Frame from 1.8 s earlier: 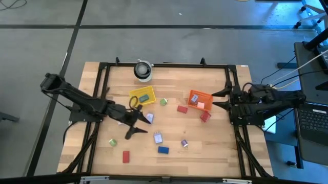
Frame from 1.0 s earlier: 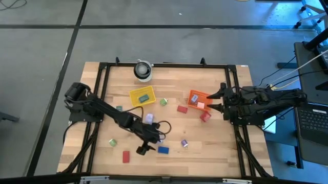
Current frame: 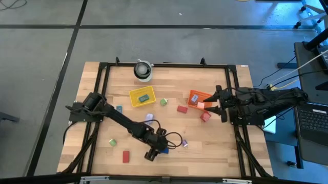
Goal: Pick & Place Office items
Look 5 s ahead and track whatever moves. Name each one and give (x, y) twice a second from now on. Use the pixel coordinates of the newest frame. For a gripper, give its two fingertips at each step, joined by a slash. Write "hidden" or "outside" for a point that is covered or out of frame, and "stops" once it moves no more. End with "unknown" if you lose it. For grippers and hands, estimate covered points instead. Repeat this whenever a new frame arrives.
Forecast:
blue eraser: (163, 150) (163, 150) (164, 149) (166, 148) (167, 148) hidden hidden hidden (171, 145) stops
robot's left gripper: (164, 145)/(161, 153) (164, 144)/(162, 153) (165, 147)/(163, 156) (165, 145)/(164, 154) (165, 143)/(165, 152) (165, 141)/(168, 150) (166, 139)/(172, 145) (165, 140)/(173, 144) (166, 142)/(174, 146) (166, 140)/(173, 144) (163, 138)/(170, 141)
robot's right gripper: (204, 109)/(203, 102) (202, 113)/(201, 106) (199, 119)/(197, 112) (199, 125)/(197, 117) (201, 129)/(198, 121) (202, 130)/(199, 122) (204, 135)/(201, 126) (206, 136)/(202, 128) stops

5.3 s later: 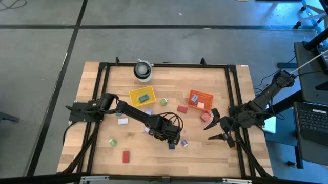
blue eraser: (171, 144) (167, 145) (163, 145) (162, 146) (162, 146) (162, 146) (161, 146) hidden hidden hidden hidden
robot's left gripper: (162, 139)/(168, 141) (156, 140)/(162, 143) (155, 137)/(162, 142) (160, 142)/(168, 146) (158, 140)/(166, 145) (158, 142)/(166, 147) (157, 142)/(163, 145) (157, 141)/(161, 144) (161, 139)/(164, 142) (168, 120)/(171, 124) (155, 99)/(159, 103)

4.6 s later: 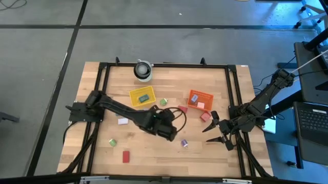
blue eraser: hidden (149, 95) (144, 92) (140, 91) (139, 95) hidden hidden hidden hidden hidden hidden
robot's left gripper: (167, 117)/(170, 121) (151, 96)/(155, 100) (144, 93)/(147, 97) (139, 88)/(142, 90) (138, 95)/(140, 97) (137, 97)/(140, 99) (141, 92)/(145, 95) (146, 102)/(150, 106) (144, 115)/(150, 118) (144, 113)/(150, 116) (143, 111)/(150, 114)
robot's right gripper: (206, 141)/(203, 132) (207, 141)/(203, 132) (214, 132)/(210, 123) (212, 121)/(210, 112) (210, 120)/(208, 111) (207, 119)/(205, 111) (206, 120)/(205, 111) (206, 121)/(205, 112) (206, 127)/(204, 118) (207, 130)/(204, 121) (208, 132)/(205, 123)

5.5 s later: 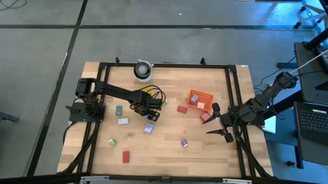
lavender rectangular block: (148, 114) (148, 114) (149, 115) (158, 119) (168, 123) (174, 129) (175, 131) (177, 131) (177, 132) (175, 138) (175, 139)
robot's left gripper: (144, 114)/(150, 117) (144, 114)/(151, 117) (145, 115)/(151, 118) (147, 119)/(152, 123) (166, 122)/(168, 127) (175, 131)/(174, 135) (175, 133)/(175, 136) (178, 132)/(177, 136) (178, 134)/(176, 137) (175, 139)/(173, 142) (175, 139)/(173, 143)
robot's right gripper: (206, 133)/(203, 124) (208, 136)/(204, 127) (208, 136)/(204, 127) (208, 136)/(204, 127) (203, 129)/(200, 120) (192, 129)/(191, 120) (188, 130)/(186, 119) (184, 136)/(181, 124) (177, 139)/(174, 129) (178, 140)/(175, 135) (178, 141)/(176, 136)

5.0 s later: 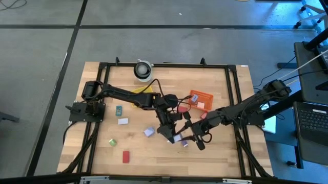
lavender rectangular block: (175, 139) (180, 136) (184, 128) (187, 116) (192, 106) (200, 99) (207, 96) (209, 98) hidden hidden hidden
robot's left gripper: (175, 139)/(173, 143) (175, 137)/(172, 139) (182, 119)/(177, 123) (177, 99)/(174, 107) (158, 89)/(158, 97) (149, 87)/(151, 93) (151, 88)/(152, 95) stops
robot's right gripper: (178, 141)/(176, 136) (183, 140)/(180, 135) (189, 130)/(187, 125) (190, 119)/(189, 114) (194, 105)/(194, 101) (201, 98)/(202, 94) (208, 98)/(210, 95) (208, 101)/(211, 98) (205, 101)/(208, 98) (203, 101)/(208, 96) (202, 100)/(207, 95)

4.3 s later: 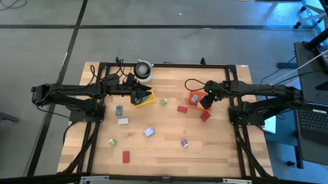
robot's left gripper: (151, 89)/(152, 93) (151, 88)/(152, 93) (151, 92)/(151, 96) (150, 97)/(149, 102) (151, 96)/(149, 102) (151, 99)/(149, 105) stops
robot's right gripper: (204, 100)/(208, 96) (203, 101)/(208, 96) (200, 97)/(205, 92) (202, 109)/(208, 103) (199, 113)/(204, 108) (205, 115)/(210, 110) (207, 120)/(213, 115) (208, 123)/(214, 118) (207, 120)/(212, 115) (205, 120)/(212, 115) (204, 120)/(210, 115)

